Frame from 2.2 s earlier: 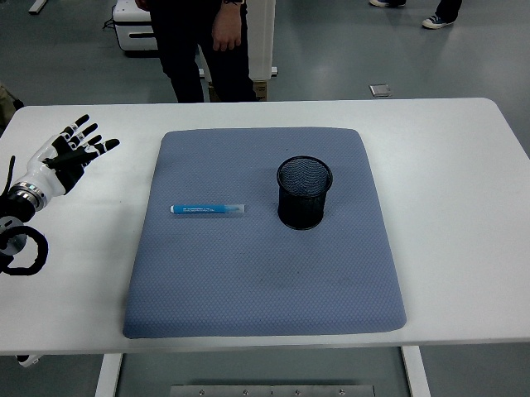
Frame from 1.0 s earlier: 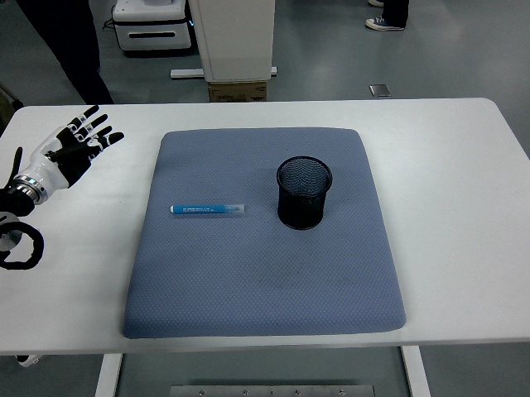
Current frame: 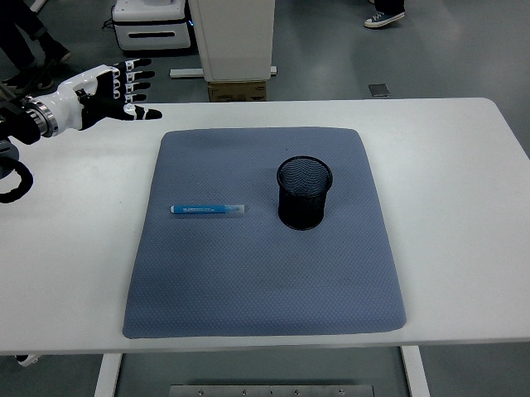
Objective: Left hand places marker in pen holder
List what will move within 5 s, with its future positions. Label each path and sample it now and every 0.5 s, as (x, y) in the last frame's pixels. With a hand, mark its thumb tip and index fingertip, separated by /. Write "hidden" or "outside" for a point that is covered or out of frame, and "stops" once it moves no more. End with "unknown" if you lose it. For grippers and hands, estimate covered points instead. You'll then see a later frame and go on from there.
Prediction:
black and white robot hand: (161, 115)/(151, 61) (191, 164)/(213, 98) (194, 216)/(233, 162) (193, 225)/(238, 178) (192, 229)/(242, 185) (188, 231)/(239, 189) (188, 233)/(239, 194) (193, 237)/(245, 198) (191, 235)/(241, 202) (201, 230)/(234, 211) (206, 228)/(231, 217)

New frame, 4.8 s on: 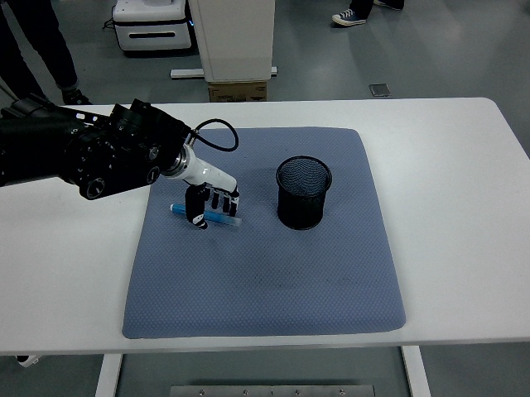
blue marker: (206, 215) (205, 218) (204, 219) (203, 221) (204, 220) (204, 216) (208, 210) (214, 204) (225, 194) (243, 177) (268, 155)
black and white robot hand: (205, 228)/(232, 215) (207, 227)/(229, 219) (207, 227)/(226, 223) (206, 228)/(223, 225) (205, 228)/(222, 226) (205, 224)/(222, 222) (210, 218)/(226, 215) (216, 212)/(234, 208) (229, 201)/(245, 197) (246, 184)/(263, 177) (272, 161)/(288, 152)

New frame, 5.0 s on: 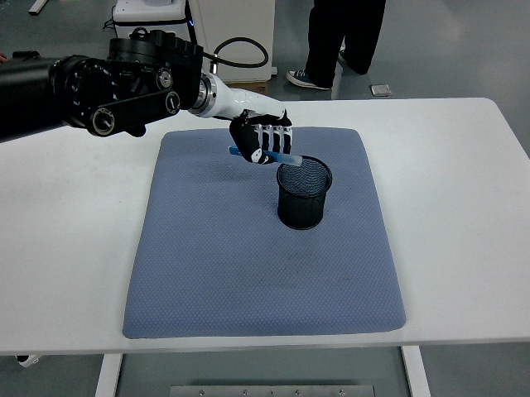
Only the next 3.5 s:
blue marker: (266, 156) (307, 147) (329, 151) (337, 151) (329, 168) (301, 203) stops
black and white robot hand: (270, 161)/(287, 153) (310, 150)/(328, 138) (332, 153)/(349, 138) (338, 151)/(355, 132) (339, 156)/(358, 134) (325, 163)/(345, 92) (250, 119)/(247, 58) (184, 98)/(166, 50)

